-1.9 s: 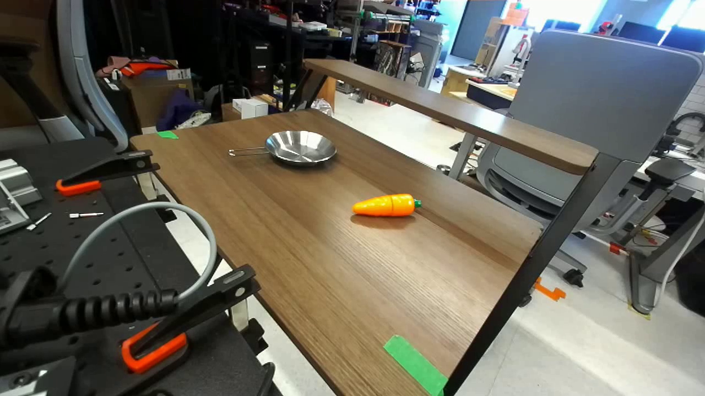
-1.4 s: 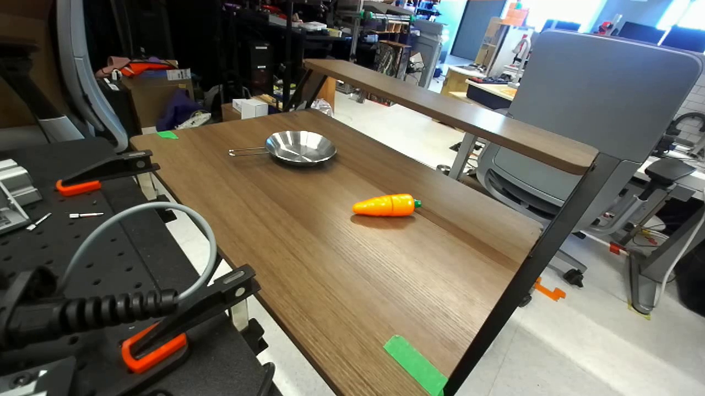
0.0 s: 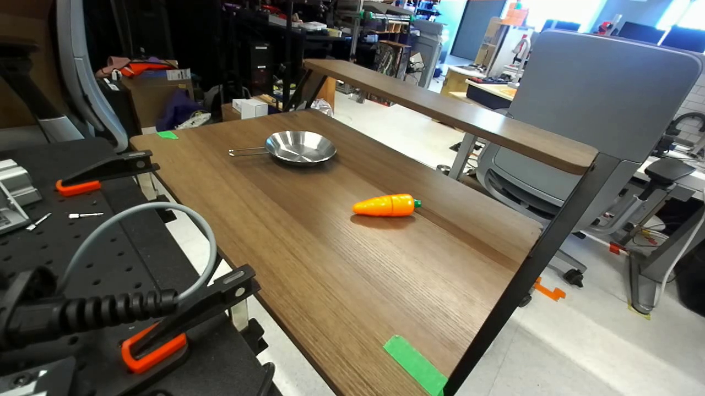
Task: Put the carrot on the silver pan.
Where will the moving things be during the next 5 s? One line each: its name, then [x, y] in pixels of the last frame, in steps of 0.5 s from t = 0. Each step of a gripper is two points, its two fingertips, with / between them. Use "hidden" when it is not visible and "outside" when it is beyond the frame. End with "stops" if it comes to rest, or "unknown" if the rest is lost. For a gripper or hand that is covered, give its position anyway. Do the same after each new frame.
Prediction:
gripper: outside outside outside outside outside outside [520, 23]/[470, 34] [460, 43]/[428, 38] [439, 57]/[409, 51] [405, 72]/[377, 67] [404, 94]/[375, 88]

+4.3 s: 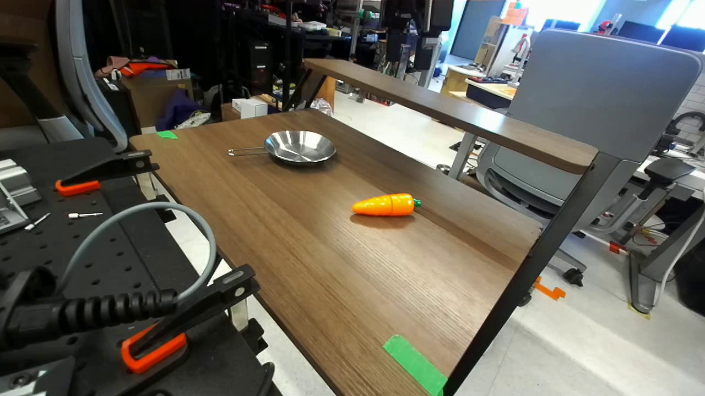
gripper: [421, 70]/[393, 64] [399, 79]/[371, 74] [412, 115]/[381, 108] [404, 155]/[373, 143] [431, 170]/[395, 157] [434, 177]/[398, 166] [421, 188]/[387, 178] [413, 196]/[380, 186] [409, 211]/[377, 199] [410, 211]/[377, 199] [401, 218]/[386, 211]

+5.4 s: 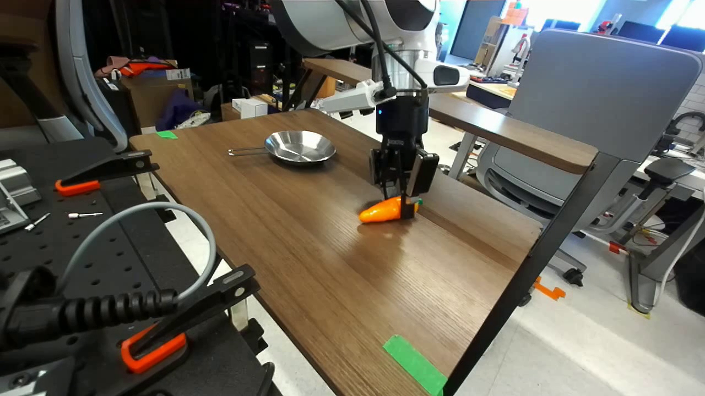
orange toy carrot: [390, 209] [422, 169] [418, 111] [398, 77] [375, 63] [352, 56] [329, 50] [313, 60] [299, 76] [299, 94] [309, 113]
gripper: [405, 219]/[391, 213] [440, 179]/[424, 175] [440, 116]/[423, 114] [417, 80]/[401, 79] [388, 62]/[372, 60] [335, 35]/[320, 32] [337, 46]/[322, 41] [340, 82]/[324, 76] [317, 84]/[300, 78] [311, 114]/[293, 109] [326, 134]/[307, 131]

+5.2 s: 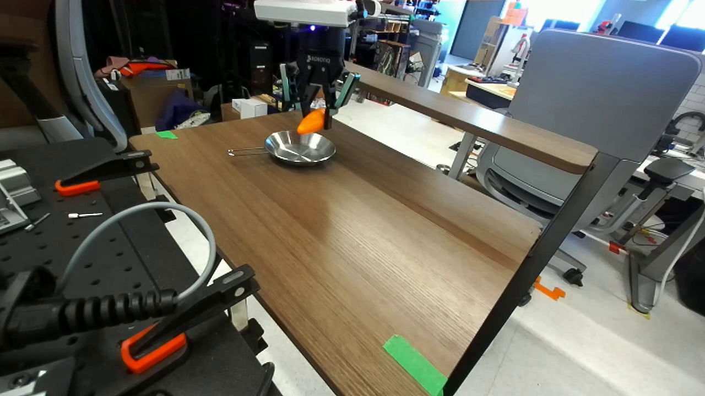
orange toy carrot: [313, 121] [309, 115] [305, 113] [303, 115] [303, 146] stops
gripper: [325, 128]/[307, 125] [320, 120]/[302, 117] [317, 123]/[299, 120] [315, 121]/[296, 118] [325, 116]/[283, 110] [320, 112]/[277, 106] stops

